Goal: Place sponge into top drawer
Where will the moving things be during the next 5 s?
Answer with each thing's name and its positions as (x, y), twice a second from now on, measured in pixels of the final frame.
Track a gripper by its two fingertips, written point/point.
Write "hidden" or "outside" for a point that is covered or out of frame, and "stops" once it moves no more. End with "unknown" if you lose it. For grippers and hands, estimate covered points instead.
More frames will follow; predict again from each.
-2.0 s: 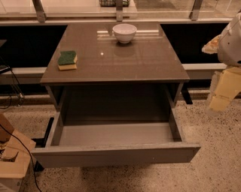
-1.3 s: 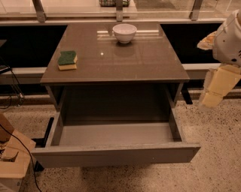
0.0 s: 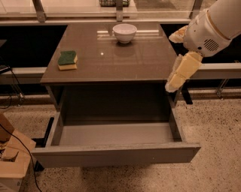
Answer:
robot gripper with yellow fingers: (169, 90)/(170, 38) (156, 89)/(160, 40) (138, 88)/(143, 41) (119, 84)/(125, 41) (101, 81)/(106, 42) (88, 77)/(91, 41) (77, 73)/(79, 40) (76, 74)/(78, 41) (74, 73)/(77, 40) (70, 71)/(76, 37) (67, 72)/(74, 38)

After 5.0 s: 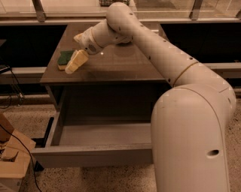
green and yellow sponge: (67, 60) (67, 60) (67, 60) (67, 60) (67, 60) (67, 60) (66, 59) (66, 55) (64, 52) (62, 49) (60, 44)
robot gripper with yellow fingers: (67, 72)/(74, 38) (68, 72)/(75, 39) (66, 71)/(75, 39) (64, 70)/(74, 40) (63, 69)/(72, 44) (61, 67)/(70, 46) (60, 64)/(68, 47) (60, 59)/(64, 48) (57, 55)/(59, 47) (54, 51)/(57, 43) (52, 44)/(55, 36)

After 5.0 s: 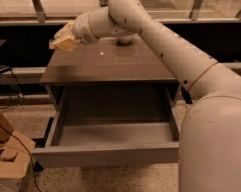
green and yellow sponge: (60, 44) (69, 53) (78, 61) (98, 77) (107, 86) (108, 94) (111, 105) (116, 113) (119, 119) (119, 122) (119, 123)
robot gripper with yellow fingers: (52, 44)/(55, 36) (61, 52)/(63, 44) (69, 60)/(72, 52) (89, 77)/(92, 69) (99, 86)/(102, 78) (100, 94)/(103, 86) (103, 103)/(107, 97) (110, 111)/(113, 105) (114, 116)/(117, 110) (114, 119)/(117, 114) (114, 121)/(116, 115)

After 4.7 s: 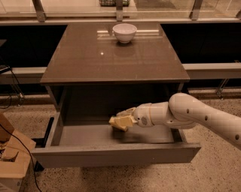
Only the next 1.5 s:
green and yellow sponge: (119, 123) (119, 123) (118, 128) (117, 132)
robot gripper with yellow fingers: (114, 120)/(117, 115) (113, 121)/(116, 115) (112, 124)/(119, 113) (111, 126)/(123, 111)

